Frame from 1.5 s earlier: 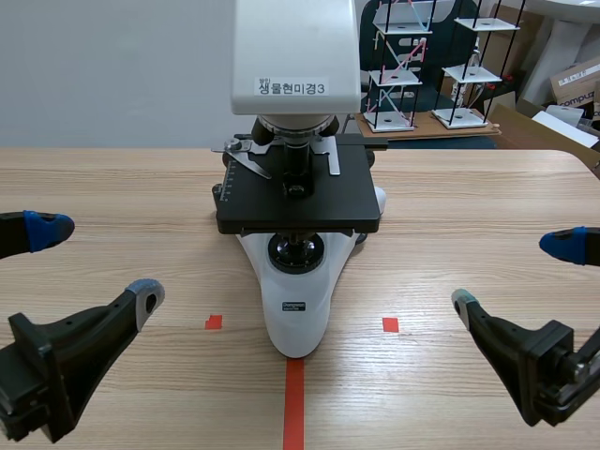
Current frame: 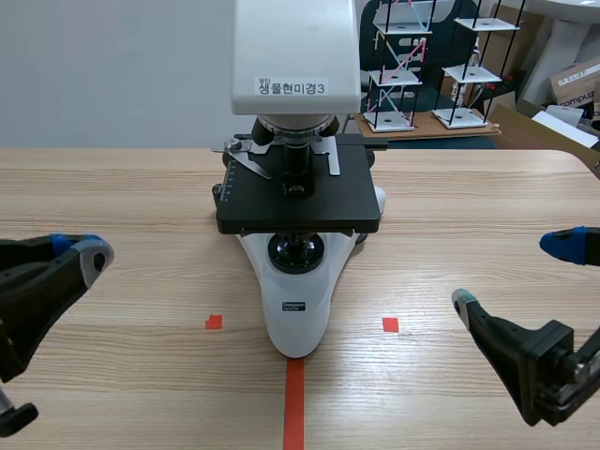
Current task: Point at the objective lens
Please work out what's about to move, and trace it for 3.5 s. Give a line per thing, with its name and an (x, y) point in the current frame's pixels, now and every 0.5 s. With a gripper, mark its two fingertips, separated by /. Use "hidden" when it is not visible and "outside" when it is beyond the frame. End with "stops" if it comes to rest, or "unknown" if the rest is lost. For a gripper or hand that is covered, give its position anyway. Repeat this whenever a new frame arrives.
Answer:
robot's left gripper: (108, 248)/(108, 248) (167, 218)/(167, 218) (224, 191)/(224, 191) (254, 183)/(254, 183) (257, 174)/(257, 174) stops

